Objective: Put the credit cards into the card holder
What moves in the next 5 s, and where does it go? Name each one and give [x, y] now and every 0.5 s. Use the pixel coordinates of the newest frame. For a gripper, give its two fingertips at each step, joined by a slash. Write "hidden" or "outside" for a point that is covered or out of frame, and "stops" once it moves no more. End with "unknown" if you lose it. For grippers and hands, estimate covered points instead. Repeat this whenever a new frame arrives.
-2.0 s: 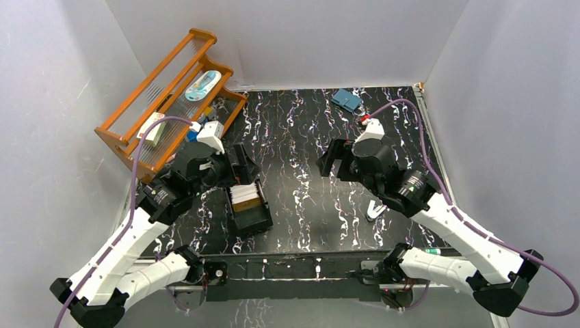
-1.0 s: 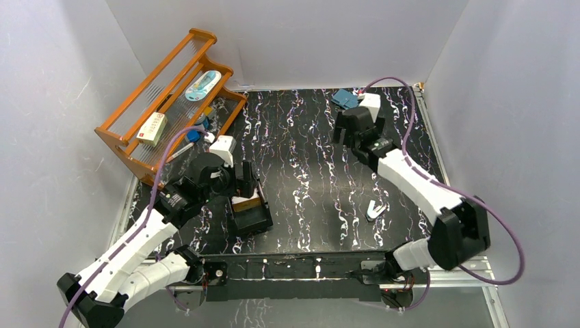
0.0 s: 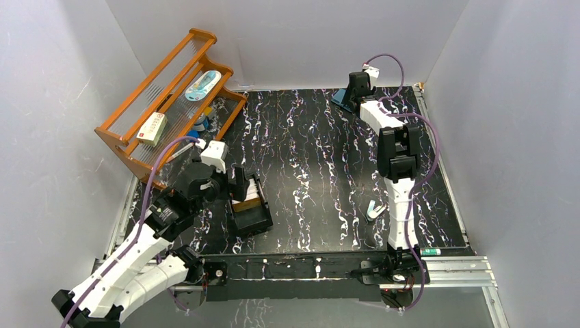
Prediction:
robot's right gripper: [350, 101]/[361, 105] [346, 98]/[356, 102] [345, 100]/[353, 103] [338, 103]/[345, 104] [332, 102]/[343, 100] [338, 106]/[340, 105] [333, 118]/[333, 118] [322, 140]/[328, 139] [344, 106]/[353, 112] [347, 105]/[351, 112] [348, 109]/[348, 110]

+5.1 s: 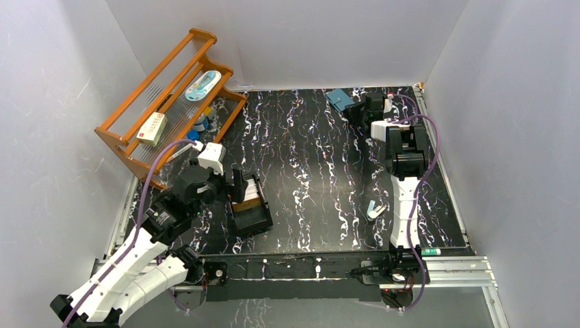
blue card holder wallet: [340, 101] [337, 101] [327, 125] [313, 163] [317, 181] [317, 181] [317, 181] [318, 182] [314, 180] [310, 176] [314, 193]
robot's left gripper: [220, 175]/[248, 181] [219, 175]/[247, 181] [219, 175]/[247, 181] [219, 176]/[248, 182] [210, 173]/[240, 177] [209, 173]/[239, 176] [208, 173]/[238, 176] [212, 178]/[240, 179] [227, 175]/[254, 175] [268, 173]/[289, 168] [285, 172]/[304, 165]
robot's right gripper: [348, 107]/[349, 110] [347, 109]/[347, 109] [339, 127]/[339, 127] [326, 165]/[326, 165] [322, 172]/[329, 172] [313, 181]/[320, 181] [317, 180]/[321, 179] [323, 178]/[325, 178] [318, 176]/[318, 176] [316, 172]/[316, 172] [314, 163]/[314, 163]

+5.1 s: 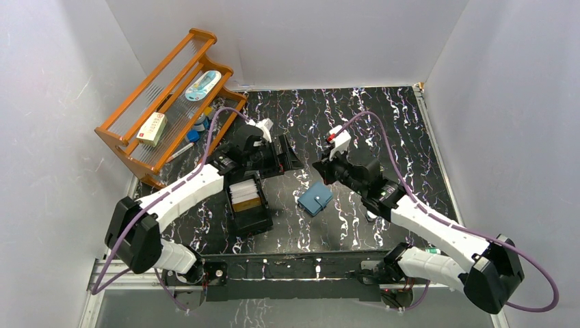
blue card holder wallet: [315, 199] [315, 199] [315, 199] [316, 199] [316, 199] [306, 193] [298, 185] [293, 178] stops
robot's left gripper: [284, 172]/[303, 165] [265, 167]/[286, 162] [242, 165]/[265, 162] [229, 167]/[253, 163] [230, 168]/[253, 164] [235, 172]/[259, 169] [264, 179]/[284, 175] [284, 176]/[288, 175] stops
robot's right gripper: [314, 163]/[314, 163] [318, 188]/[324, 188] [310, 191]/[318, 194] [318, 197]/[326, 200] [322, 198]/[322, 198] [310, 193]/[310, 193] [303, 177]/[303, 177] [300, 179]/[300, 179] [312, 179]/[312, 179] [304, 183]/[317, 183] [305, 179]/[316, 180]

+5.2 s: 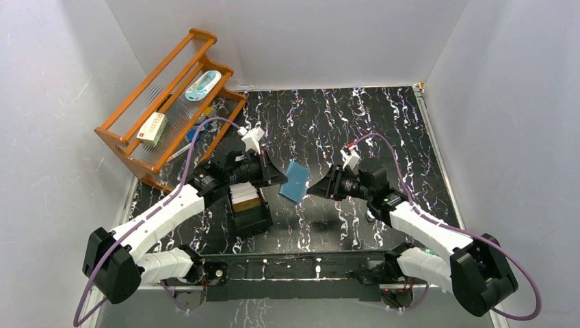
blue card holder wallet: [295, 182] [298, 185] [303, 194] [308, 203] [327, 202] [309, 200] [306, 199] [310, 197] [316, 197] stops
robot's left gripper: [287, 179]/[288, 179] [278, 182]/[290, 179] [264, 184]/[280, 183] [268, 186]/[283, 186] [278, 187]/[292, 187] [271, 179]/[288, 177] [275, 186]/[290, 185] [283, 188]/[296, 188] [288, 190]/[301, 189] [294, 188]/[308, 187] [291, 190]/[304, 190]
robot's right gripper: [307, 190]/[313, 190] [313, 192]/[313, 192] [313, 199]/[313, 199] [316, 199]/[316, 199] [331, 196]/[331, 196] [310, 189]/[310, 189] [323, 194]/[323, 194] [334, 196]/[334, 196] [340, 201]/[340, 201] stops

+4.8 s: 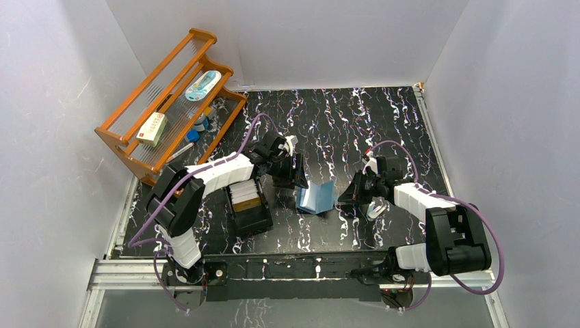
blue card holder wallet: [315, 197] [316, 197] [316, 196] [313, 190] [310, 187] [304, 187] [299, 185] stops
robot's left gripper: [295, 188]/[308, 187] [291, 191]/[304, 191] [303, 189]/[307, 189] [302, 185]/[303, 185] [298, 177]/[299, 177] [290, 176]/[292, 176] [283, 176]/[285, 176] [285, 174]/[286, 174] [285, 171]/[286, 171] [286, 174]/[289, 174] [284, 178]/[290, 177]
robot's right gripper: [340, 199]/[340, 199] [340, 200]/[340, 200] [339, 199]/[343, 201] [332, 177]/[343, 181] [303, 180]/[314, 183] [309, 185]/[314, 186] [311, 187]/[317, 188] [311, 187]/[319, 188] [295, 185]/[303, 181] [299, 185]/[304, 184] [294, 186]/[298, 185]

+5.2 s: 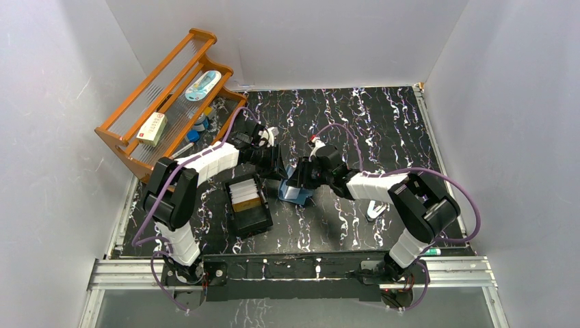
robot's right gripper: [287, 182]/[294, 183] [284, 182]/[292, 183] [291, 186]/[294, 186] [296, 187]/[297, 187] [296, 187]/[296, 187] [296, 187]/[296, 187] [295, 187]/[297, 187] [297, 183]/[310, 185] [300, 181]/[308, 182] [290, 174]/[294, 174] [289, 175]/[292, 175]

